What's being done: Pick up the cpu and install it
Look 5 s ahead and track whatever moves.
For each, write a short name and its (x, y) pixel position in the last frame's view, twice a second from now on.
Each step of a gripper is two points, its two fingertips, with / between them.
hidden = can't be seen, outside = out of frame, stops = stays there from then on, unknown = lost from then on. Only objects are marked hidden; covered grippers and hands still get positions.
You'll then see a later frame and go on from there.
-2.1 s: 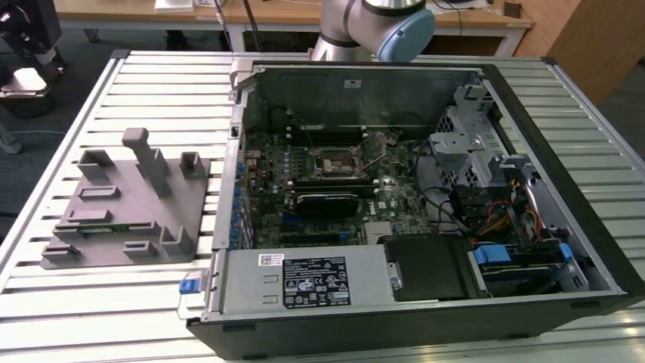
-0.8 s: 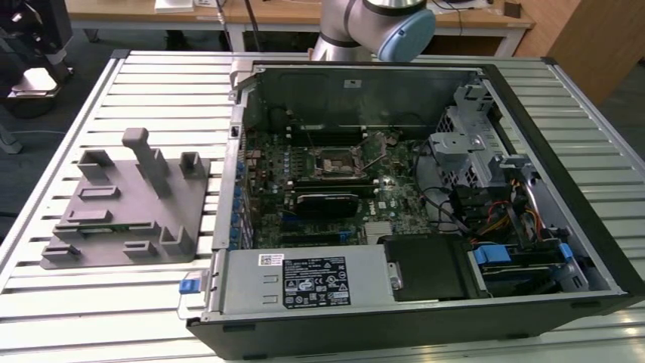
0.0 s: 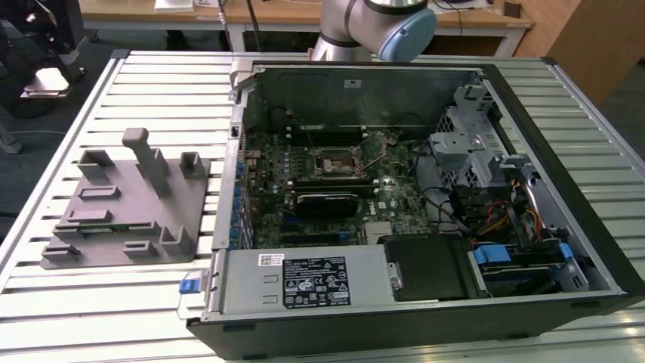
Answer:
square silver CPU: (48, 82) (52, 82) (55, 82) (59, 81) (63, 81) (67, 81) (72, 81) (77, 81) (82, 81) (87, 81) (91, 81)
gripper: (80, 110)/(41, 112) (84, 110)/(44, 112) (86, 110)/(47, 111) (89, 110)/(50, 111) (92, 110)/(53, 111) (95, 109)/(56, 111) (99, 109)/(60, 111) (105, 109)/(66, 111) (110, 109)/(72, 110) (115, 109)/(76, 110) (119, 108)/(81, 110)

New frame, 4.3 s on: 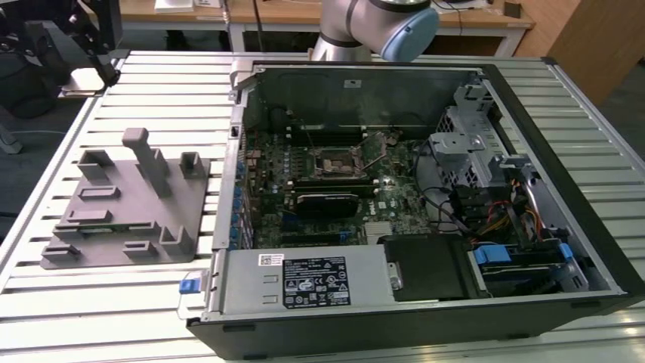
square silver CPU: (85, 81) (89, 81) (94, 81) (99, 81) (103, 81) (107, 81) (112, 81) (117, 81) (120, 80) (123, 80) (127, 80)
gripper: (113, 109)/(74, 110) (118, 109)/(79, 110) (122, 108)/(83, 110) (126, 108)/(87, 110) (129, 108)/(91, 110) (134, 108)/(95, 109) (138, 108)/(99, 109) (141, 108)/(103, 109) (145, 108)/(107, 109) (148, 107)/(110, 109) (151, 107)/(113, 109)

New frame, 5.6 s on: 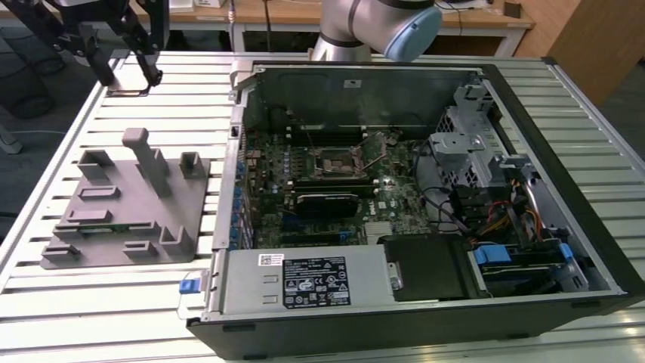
square silver CPU: (130, 80) (133, 80) (136, 80) (138, 80) (141, 80) (143, 80) (145, 80) (148, 80) (150, 80) stops
gripper: (155, 107)/(117, 109) (158, 107)/(120, 109) (160, 107)/(122, 109) (163, 107)/(125, 108) (165, 107)/(127, 108) (167, 107)/(129, 108) (169, 107)/(131, 108) (171, 107)/(134, 108) (173, 107)/(136, 108) stops

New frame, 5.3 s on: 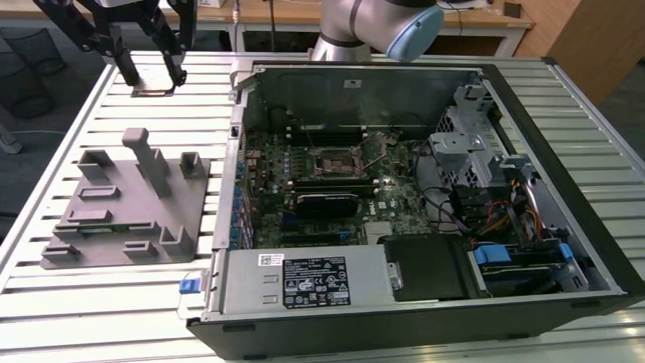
square silver CPU: (155, 80) (157, 80) (159, 80) (163, 80) (167, 80) (180, 80) (195, 80) (213, 80) (232, 80) (250, 80) (269, 80)
gripper: (178, 106)/(141, 108) (180, 106)/(142, 108) (183, 106)/(145, 108) (185, 106)/(147, 108) (189, 106)/(152, 107) (200, 106)/(163, 107) (214, 105)/(177, 107) (232, 104)/(195, 106) (251, 104)/(214, 105) (270, 104)/(234, 105) (288, 103)/(253, 104)

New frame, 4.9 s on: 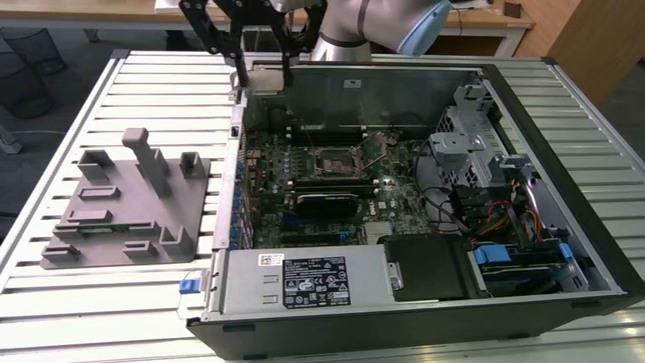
square silver CPU: (265, 80) (283, 80) (298, 80) (311, 81) (313, 82) (314, 83) (314, 84) stops
gripper: (285, 103)/(249, 105) (303, 102)/(267, 104) (319, 101)/(284, 103) (327, 101)/(292, 103) (331, 101)/(295, 102) (331, 103)/(296, 103) (331, 105)/(296, 103) (331, 108)/(296, 103) stops

